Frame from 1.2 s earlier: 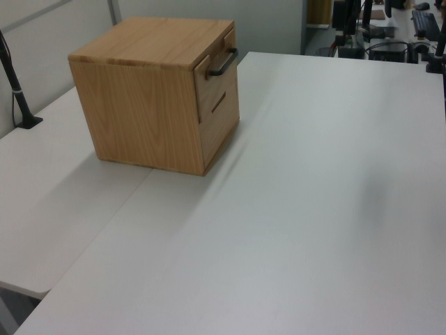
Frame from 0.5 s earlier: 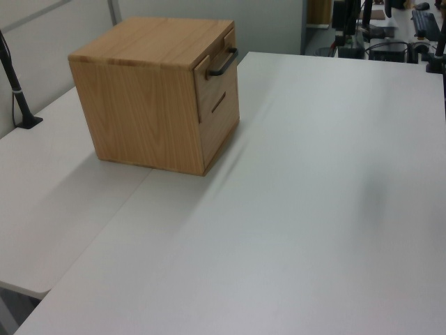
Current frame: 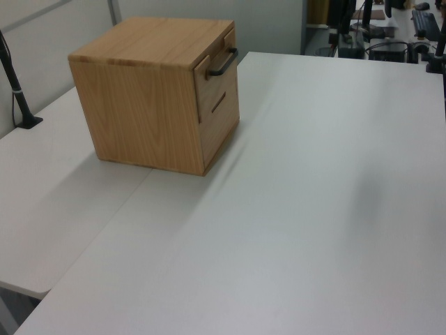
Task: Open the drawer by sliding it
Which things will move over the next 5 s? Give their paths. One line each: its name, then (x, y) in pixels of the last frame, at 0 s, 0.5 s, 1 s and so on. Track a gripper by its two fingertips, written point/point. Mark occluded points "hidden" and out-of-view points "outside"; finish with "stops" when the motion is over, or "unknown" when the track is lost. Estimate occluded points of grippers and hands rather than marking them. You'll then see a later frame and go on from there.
wooden drawer with black handle: (171, 72) (171, 72) (171, 72) (171, 72) (171, 72) (171, 72) (171, 72) (175, 72) (198, 75) (234, 79) (255, 81)
gripper: (343, 34)/(333, 44) (316, 36)/(300, 42) (291, 45)/(266, 42) (263, 63)/(237, 47) (238, 68)/(218, 51) (230, 65)/(222, 58) (229, 70)/(222, 65) (228, 70)/(223, 66) (249, 71)/(244, 68) (298, 75)/(292, 73) (331, 79)/(315, 76)

